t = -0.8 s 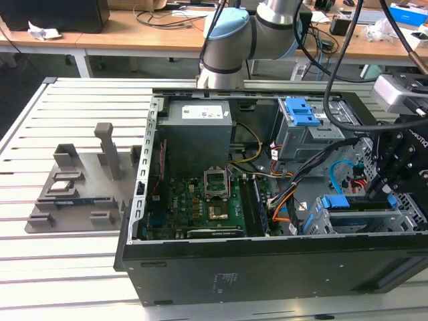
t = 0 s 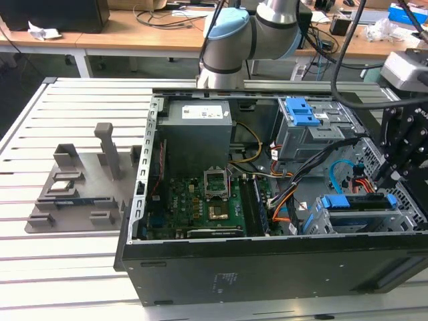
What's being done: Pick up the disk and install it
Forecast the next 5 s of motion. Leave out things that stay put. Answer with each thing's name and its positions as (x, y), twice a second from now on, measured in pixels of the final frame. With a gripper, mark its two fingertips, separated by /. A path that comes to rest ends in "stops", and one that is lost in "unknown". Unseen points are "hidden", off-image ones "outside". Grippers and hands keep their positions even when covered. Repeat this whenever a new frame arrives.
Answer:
gripper: (381, 180)/(386, 188) (394, 169)/(394, 170) (398, 164)/(398, 165) (398, 164)/(398, 165) (395, 161)/(401, 168) (384, 153)/(391, 163) (372, 155)/(379, 165) (359, 163)/(365, 173) (357, 166)/(363, 175) (359, 169)/(361, 172) (359, 169)/(361, 172)

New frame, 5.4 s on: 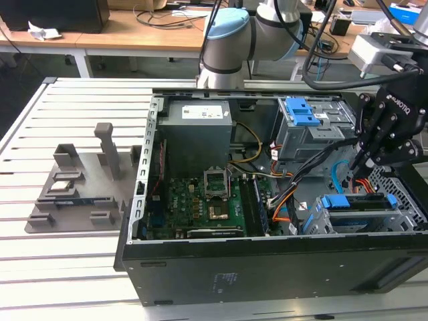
gripper: (360, 171)/(362, 174) (360, 179)/(362, 182) (361, 184)/(363, 187) (363, 187)/(365, 190) (363, 189)/(365, 192) (364, 191)/(365, 194) (363, 194)/(365, 197) (362, 191)/(366, 199) (368, 178)/(372, 185) (377, 171)/(377, 171) (379, 168)/(379, 169)

